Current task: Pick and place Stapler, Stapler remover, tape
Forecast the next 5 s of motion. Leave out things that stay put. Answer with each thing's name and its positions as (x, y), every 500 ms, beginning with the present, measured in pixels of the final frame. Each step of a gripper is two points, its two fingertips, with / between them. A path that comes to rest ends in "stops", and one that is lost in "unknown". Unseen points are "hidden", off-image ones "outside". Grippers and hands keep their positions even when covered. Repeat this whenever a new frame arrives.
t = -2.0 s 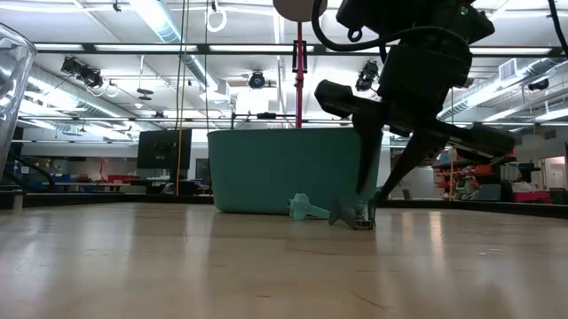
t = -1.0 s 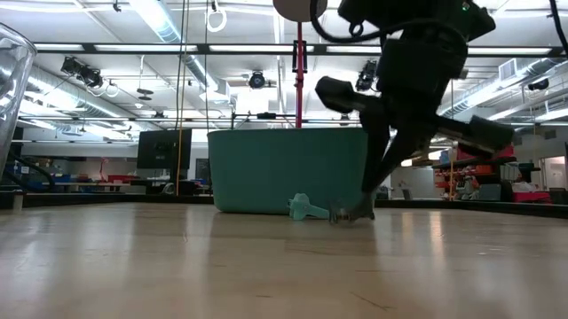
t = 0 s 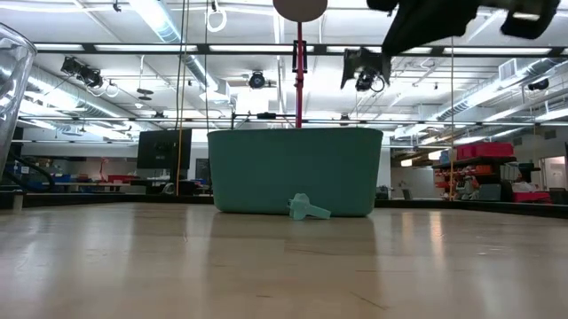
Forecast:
gray staple remover: (366, 66) (403, 31) (462, 6) (484, 3) hidden hidden hidden hidden hidden hidden hidden
robot's right gripper: (384, 57)/(384, 56) (421, 28)/(421, 28) outside outside outside outside outside outside outside outside (533, 22)/(475, 41)

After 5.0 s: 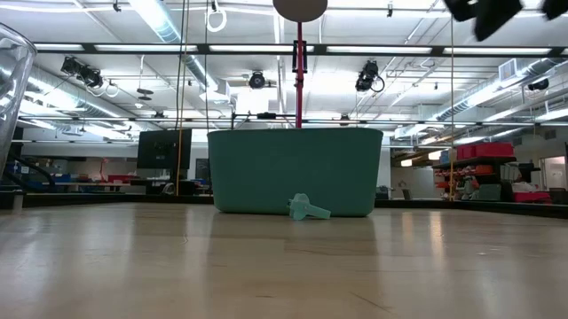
robot's right gripper: (533, 22)/(475, 41) (385, 25)/(364, 36) (325, 67)/(316, 74) (313, 163)/(305, 158) (303, 180)/(299, 172) (302, 180)/(299, 173) (310, 178)/(304, 170) (309, 168)/(306, 158) (307, 186)/(304, 173) (302, 196)/(299, 183) (302, 207)/(300, 195)

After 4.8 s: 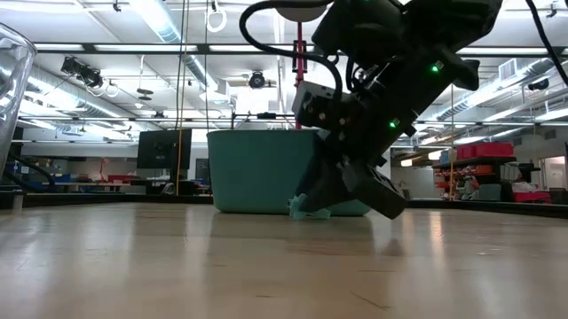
small mint green stapler: (308, 208) (307, 208) (305, 202) (303, 167) (303, 105) hidden hidden hidden hidden hidden hidden
robot's left gripper: (172, 5)/outside (172, 5)/outside (172, 5)/outside (172, 5)/outside (172, 5)/outside (165, 4)/outside outside (170, 11)/(170, 11) outside outside (160, 34)/(160, 34)
robot's right gripper: (303, 208)/(300, 194) (301, 205)/(300, 200) (301, 203)/(301, 203) (295, 160)/(295, 160) (296, 121)/(296, 121) outside outside outside outside outside outside

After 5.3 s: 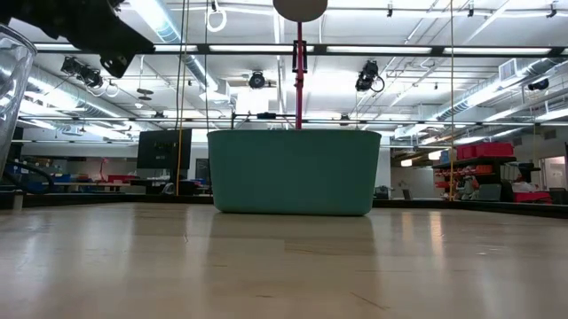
robot's left gripper: (158, 54)/(158, 54) (159, 58)/(159, 58) (163, 63)/(163, 63) (164, 55)/(164, 55) (167, 33)/(167, 33) (172, 59)/(172, 59) (159, 73)/(159, 73) (160, 74)/(160, 74) (162, 72)/(162, 72) (159, 97)/(158, 97) (158, 106)/(158, 106)
robot's right gripper: outside outside outside outside outside outside/(544, 23) outside/(540, 1) outside/(538, 2) outside/(521, 6) outside/(531, 2) outside/(531, 2)

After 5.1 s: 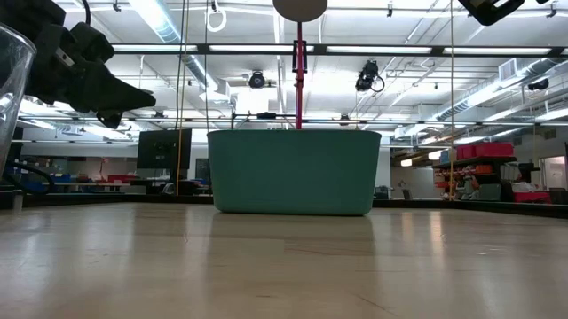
robot's right gripper: outside/(531, 2) outside (403, 6)/(402, 6) (353, 52)/(353, 52) (317, 44)/(317, 44) (327, 42)/(327, 42) (377, 52)/(377, 52) (404, 38)/(404, 38) (424, 56)/(424, 56) (435, 52)/(434, 52) (443, 63)/(443, 63)

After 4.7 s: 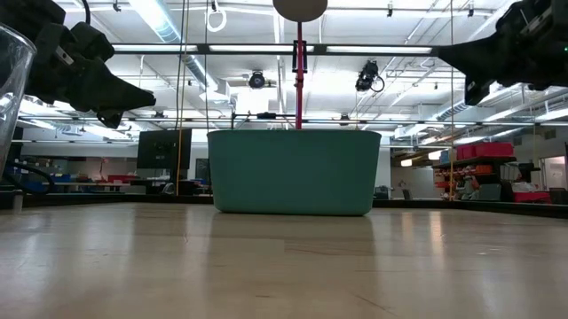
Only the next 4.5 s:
robot's left gripper: (159, 106)/(158, 104) (159, 106)/(158, 104) (159, 106)/(158, 104) (159, 106)/(158, 104) (159, 106)/(158, 104) (159, 106)/(158, 104) (159, 106)/(158, 104) (159, 103)/(158, 101) (163, 71)/(161, 69) (158, 89)/(157, 87)
robot's right gripper: (438, 53)/(438, 53) (446, 67)/(446, 68) (454, 74)/(453, 75) (463, 70)/(462, 70) (467, 66)/(467, 66) stops

